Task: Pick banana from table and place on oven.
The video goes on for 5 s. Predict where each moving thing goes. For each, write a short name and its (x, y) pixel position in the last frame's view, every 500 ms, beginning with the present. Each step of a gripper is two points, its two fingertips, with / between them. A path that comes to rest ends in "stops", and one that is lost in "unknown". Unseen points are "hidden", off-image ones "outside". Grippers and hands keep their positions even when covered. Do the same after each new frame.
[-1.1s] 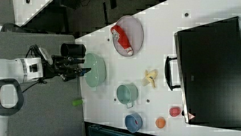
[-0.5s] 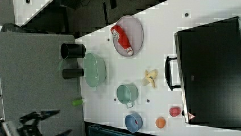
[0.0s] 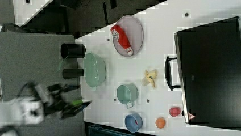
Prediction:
yellow peeled toy banana: (150, 78) (150, 78) (150, 78) (149, 78) (142, 77) (135, 75) (128, 75) (119, 78) (111, 81) (144, 85) (186, 85)
black robot gripper: (81, 86)/(92, 101) (104, 83)/(114, 97) (128, 79)/(136, 92) (148, 75)/(155, 87) (141, 75)/(147, 84) (135, 74)/(140, 81) (127, 74)/(132, 79) (118, 77)/(124, 84) (109, 80)/(116, 88) (143, 83)/(149, 91) (184, 83)/(190, 92)

